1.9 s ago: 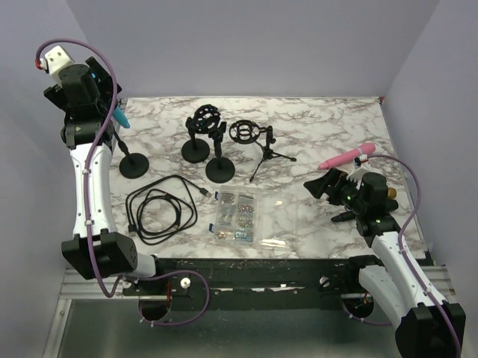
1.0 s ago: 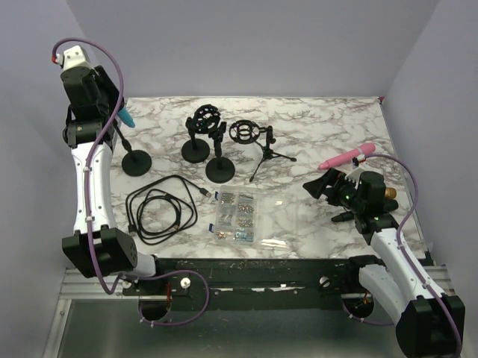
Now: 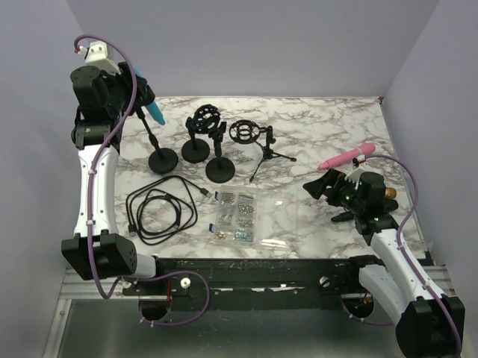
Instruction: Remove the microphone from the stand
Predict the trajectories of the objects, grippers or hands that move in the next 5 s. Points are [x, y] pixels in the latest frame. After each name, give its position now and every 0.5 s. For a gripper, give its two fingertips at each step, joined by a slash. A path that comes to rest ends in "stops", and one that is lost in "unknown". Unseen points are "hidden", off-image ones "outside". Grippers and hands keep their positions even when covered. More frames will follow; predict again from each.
blue microphone: [147, 95] [153, 101] [152, 107] [154, 114] [155, 118] [156, 122] [163, 128] [167, 118] [157, 110] [153, 103] [152, 99]
black round-base microphone stand with clip: [153, 132] [158, 130] [158, 132] [160, 136] [162, 140] [165, 144] [171, 158] [176, 151] [164, 147] [160, 142] [160, 135]
robot's left gripper: [131, 81]/[143, 79] [140, 94]/[152, 92] [141, 105]/[154, 103] [143, 115]/[155, 112] [144, 121]/[156, 118] [144, 124]/[156, 121] [149, 123]/[161, 121] [151, 109]/[163, 107] [140, 97]/[153, 95] [140, 96]/[151, 93] [138, 90]/[149, 87]
robot's right gripper: [305, 185]/[322, 190] [305, 185]/[322, 191] [304, 186]/[321, 192] [304, 186]/[320, 192] [304, 186]/[320, 191] [303, 186]/[320, 192] [302, 187]/[319, 193] [302, 187]/[319, 193] [302, 164]/[319, 169] [269, 141]/[287, 141] [237, 138]/[256, 135]

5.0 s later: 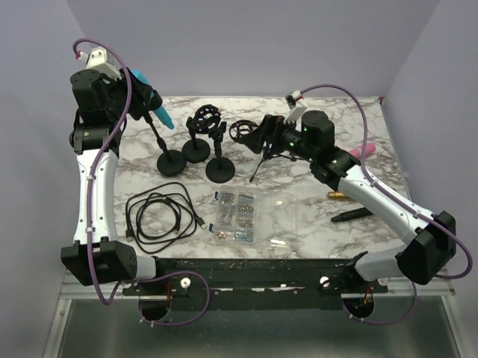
blue microphone: [152, 98] [151, 101] [149, 104] [151, 105] [154, 105] [156, 105] [157, 105] [155, 105] [158, 106] [167, 103] [167, 103]
black round-base microphone stand with clip: [161, 135] [159, 137] [157, 140] [158, 141] [159, 142] [160, 143] [160, 143] [160, 143] [161, 144] [165, 144] [166, 144]
robot's left gripper: [138, 89]/[149, 86] [139, 91]/[150, 88] [134, 97]/[145, 94] [135, 98]/[151, 93] [110, 93]/[140, 85] [82, 101]/[111, 84] [90, 102]/[115, 86] [104, 112]/[126, 97] [117, 124]/[139, 113] [129, 116]/[151, 112] [142, 110]/[162, 113]
robot's right gripper: [240, 139]/[259, 136] [210, 139]/[230, 133] [200, 142]/[221, 135] [190, 144]/[212, 135] [163, 117]/[187, 107] [139, 105]/[164, 91] [136, 102]/[158, 89] [137, 97]/[153, 87] [142, 99]/[151, 91] [158, 92]/[166, 85] [157, 94]/[164, 87]

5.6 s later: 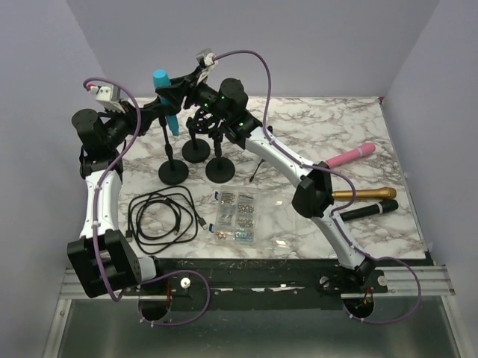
blue microphone: [167, 102] [168, 78] [217, 49] [281, 121] [332, 172] [343, 170] [344, 173] [344, 176] [345, 178] [346, 181] [347, 182]
robot's left gripper: [152, 110]/[155, 110] [148, 108]/[154, 109] [145, 110]/[153, 111] [138, 112]/[159, 111] [128, 109]/[151, 103] [121, 90]/[148, 87] [129, 101]/[152, 97] [126, 101]/[148, 96] [129, 101]/[151, 98] [148, 101]/[168, 100] [161, 96]/[173, 93]
robot's right gripper: [156, 90]/[163, 84] [162, 62]/[171, 57] [224, 2]/outside [279, 109]/[293, 108] [339, 150]/[352, 155] [357, 151]/[363, 161] [364, 152]/[367, 163] [364, 166]/[366, 177] [366, 168]/[367, 181] [362, 153]/[371, 177] [341, 149]/[358, 167]

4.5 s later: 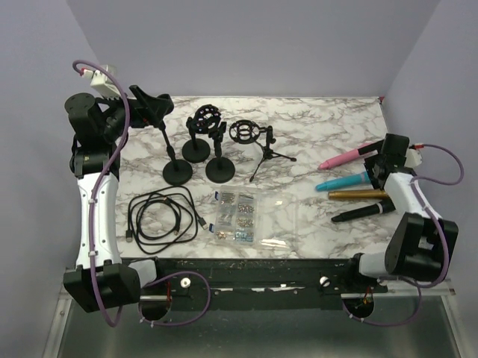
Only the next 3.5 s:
black round-base microphone stand with clip: [170, 143] [171, 143] [172, 145] [172, 154] stops
robot's left gripper: [149, 101]/[168, 100] [162, 96]/[173, 93] [163, 104]/[175, 101] [166, 125]/[176, 121] [159, 126]/[177, 119] [168, 115]/[189, 113] [196, 126]/[216, 140] [199, 140]/[219, 167]
robot's right gripper: [361, 153]/[371, 176] [342, 148]/[358, 166] [339, 149]/[357, 165] [336, 157]/[354, 172] [336, 153]/[354, 168] [335, 151]/[356, 163] [348, 155]/[371, 163] [352, 154]/[375, 163]

